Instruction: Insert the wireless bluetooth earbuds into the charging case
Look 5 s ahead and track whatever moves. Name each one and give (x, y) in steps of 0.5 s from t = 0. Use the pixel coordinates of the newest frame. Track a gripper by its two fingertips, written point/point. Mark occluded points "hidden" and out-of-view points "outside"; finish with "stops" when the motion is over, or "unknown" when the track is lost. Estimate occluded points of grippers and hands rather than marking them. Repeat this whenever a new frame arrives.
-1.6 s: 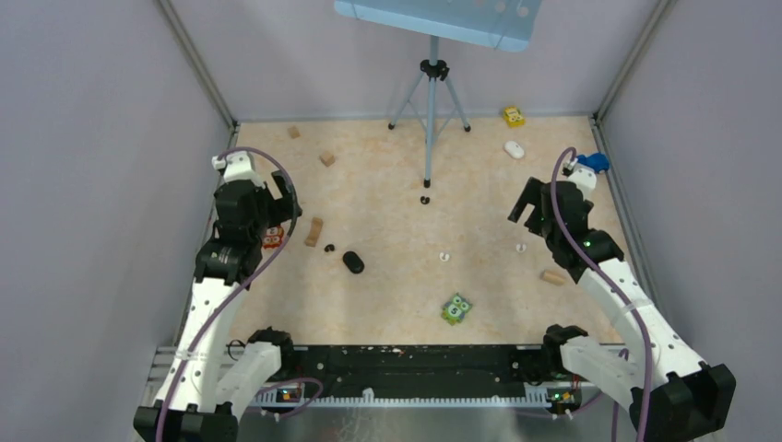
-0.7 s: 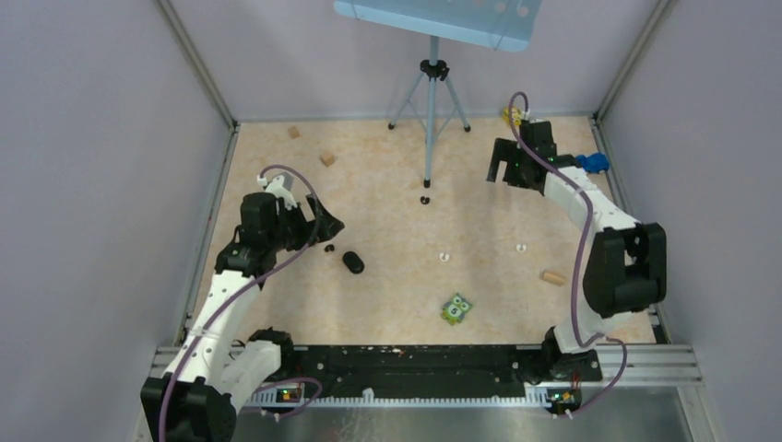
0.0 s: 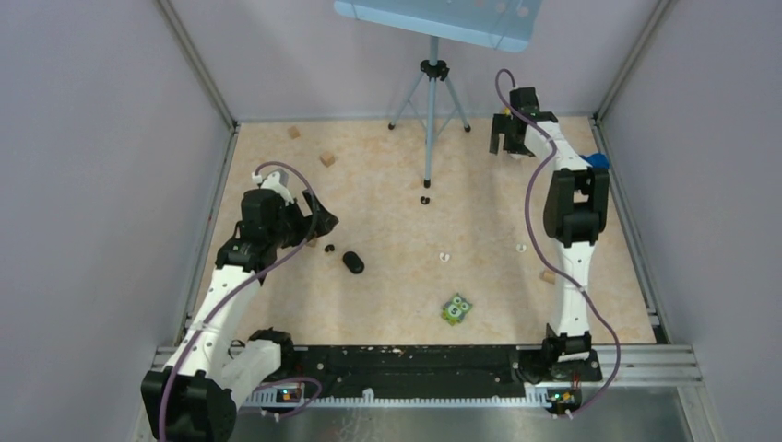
white charging case: (514, 150) (514, 150) (515, 151) (516, 154) (517, 155) hidden hidden (516, 155) (514, 166) (503, 196) (478, 227)
robot's left gripper: (307, 230)/(335, 219) (300, 228)/(329, 217) (299, 228)/(329, 218) (299, 225)/(329, 214) (305, 224)/(335, 215) (313, 221)/(341, 213) (309, 221)/(338, 212) (310, 223)/(339, 213) (310, 220)/(339, 212) (327, 216)/(354, 212) (376, 240)/(399, 236)
robot's right gripper: (497, 153)/(528, 155) (494, 155)/(525, 157) (495, 151)/(525, 154) (503, 151)/(524, 154) (506, 169)/(519, 171) (493, 193)/(518, 199) (498, 156)/(527, 160) (500, 158)/(528, 161) (506, 158)/(517, 160) (495, 204)/(506, 207) (475, 233)/(485, 235)

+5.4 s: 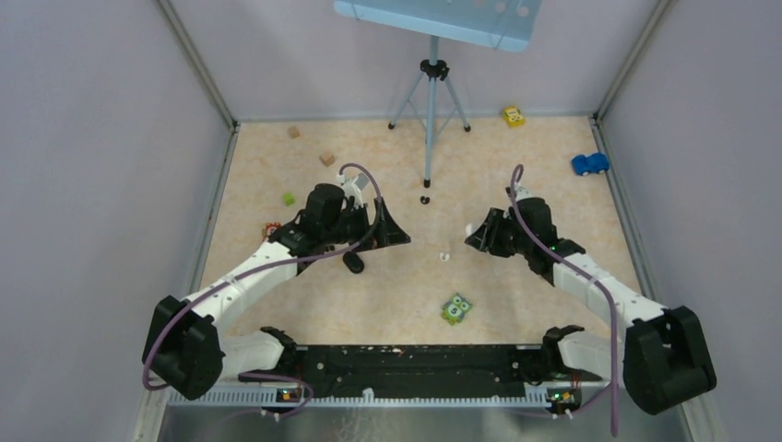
white charging case: (472, 233) (469, 255) (467, 252) hidden hidden hidden (417, 233) (416, 233) (417, 233) stops
robot's left gripper: (385, 244)/(409, 238) (385, 247)/(409, 241) (385, 247)/(409, 242) (377, 245)/(403, 239) (367, 254)/(394, 246) (392, 239)/(413, 227) (407, 232)/(418, 221) (414, 234)/(418, 229) (413, 233)/(416, 230) (418, 225)/(420, 224) (418, 225)/(419, 225)
robot's right gripper: (468, 241)/(478, 243) (462, 251)/(480, 254) (465, 258)/(486, 260) (462, 258)/(482, 257) (466, 252)/(480, 251) (423, 242)/(434, 238) (415, 241)/(425, 236) (412, 240)/(424, 235) (413, 239)/(436, 229) (424, 228)/(435, 227) (427, 230)/(426, 231)

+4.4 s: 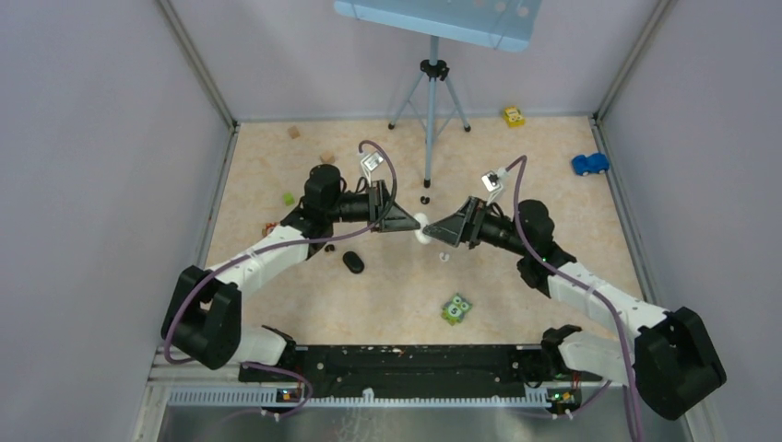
white charging case: (423, 228) (422, 228) (421, 228) (422, 228) (427, 228) (429, 227) (434, 231) (469, 244) (485, 249) (462, 259) (457, 260)
robot's left gripper: (418, 225)/(420, 224) (418, 225)/(419, 225) (418, 226)/(419, 226) (414, 223)/(417, 222) (413, 226)/(418, 224) (409, 228)/(419, 226) (384, 216)/(402, 231) (369, 212)/(390, 227) (364, 217)/(389, 228) stops
robot's right gripper: (424, 227)/(436, 227) (427, 230)/(426, 231) (425, 231)/(424, 231) (426, 227)/(427, 228) (429, 230)/(431, 231) (432, 230)/(434, 231) (431, 231)/(433, 233) (466, 234)/(471, 235) (485, 247)/(491, 247) (456, 251)/(475, 250) (458, 252)/(478, 252)

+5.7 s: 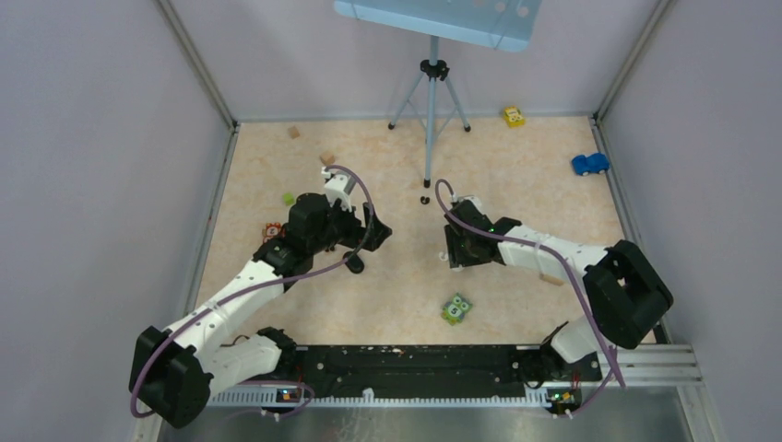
white charging case: (456, 260) (455, 260) (445, 252) (431, 246) (425, 246) (423, 247) (421, 246) (413, 244) (399, 238) (386, 232) (384, 230)
robot's left gripper: (363, 223)/(390, 230) (363, 223)/(390, 230) (368, 224)/(396, 227) (404, 237)/(420, 229) (411, 242)/(422, 233) (417, 244)/(424, 239) (420, 244)/(424, 241) (410, 236)/(415, 233) (405, 238)/(410, 234) stops
robot's right gripper: (453, 261)/(470, 259) (451, 262)/(464, 259) (446, 258)/(458, 256) (427, 252)/(437, 248) (422, 251)/(431, 247) (421, 252)/(431, 248) (420, 254)/(432, 248) (410, 258)/(426, 246) (410, 255)/(422, 245) (407, 251)/(417, 244) (408, 247)/(415, 242)

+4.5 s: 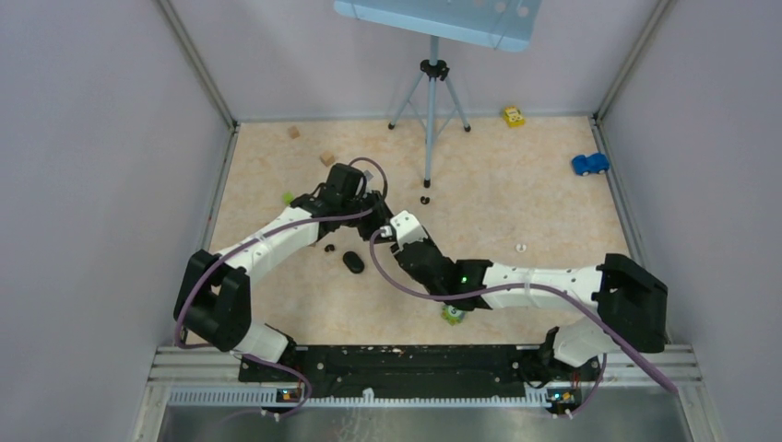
white charging case: (386, 232) (385, 230) (384, 228) (408, 229) (432, 225) (427, 221) (413, 222) (413, 223) (413, 222) (416, 223) (419, 230)
robot's left gripper: (402, 238)/(407, 234) (402, 235)/(407, 231) (396, 237)/(414, 221) (368, 219)/(384, 201) (352, 220)/(371, 202) (384, 232)/(394, 220) (402, 234)/(407, 224) (404, 228)/(407, 221) (408, 231)/(409, 223) (415, 223)/(415, 220) (418, 228)/(418, 226)
robot's right gripper: (407, 252)/(418, 244) (407, 248)/(415, 242) (406, 244)/(413, 240) (412, 247)/(419, 244) (440, 229)/(447, 229) (428, 222)/(432, 223) (416, 226)/(419, 228) (418, 226)/(420, 229) (420, 227)/(421, 231) (421, 228)/(422, 232) (425, 229)/(426, 237)

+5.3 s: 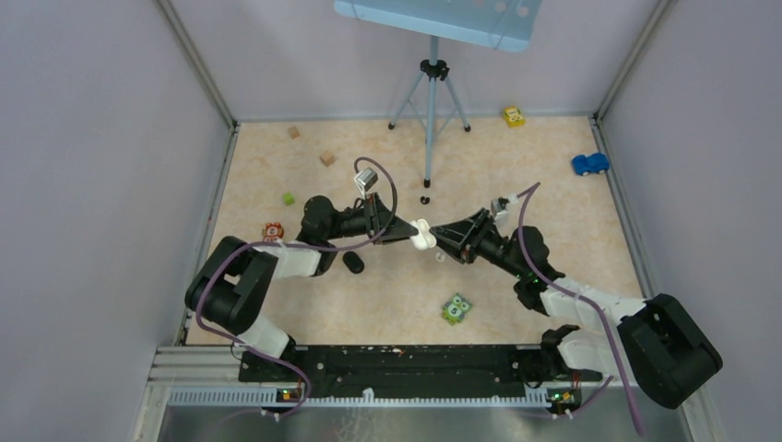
white charging case: (422, 234) (423, 236) (420, 242) (415, 238) (410, 234) (409, 233) (409, 232) (413, 230) (422, 223) (441, 233) (434, 241)
robot's left gripper: (418, 231)/(418, 230) (419, 232)/(419, 232) (417, 238)/(417, 238) (412, 236)/(412, 236) (406, 231)/(405, 231) (406, 229)/(405, 230) (406, 229)/(405, 229) (406, 230)/(405, 230) (385, 219)/(387, 218) (389, 221)/(401, 219) (394, 209)/(407, 212)
robot's right gripper: (431, 228)/(432, 236) (430, 223)/(429, 231) (425, 228)/(419, 237) (425, 228)/(419, 236) (422, 226)/(423, 228) (417, 233)/(418, 235) (413, 233)/(413, 233) (413, 232)/(413, 232) (424, 220)/(425, 220) (454, 232)/(455, 232) (447, 233)/(447, 233)

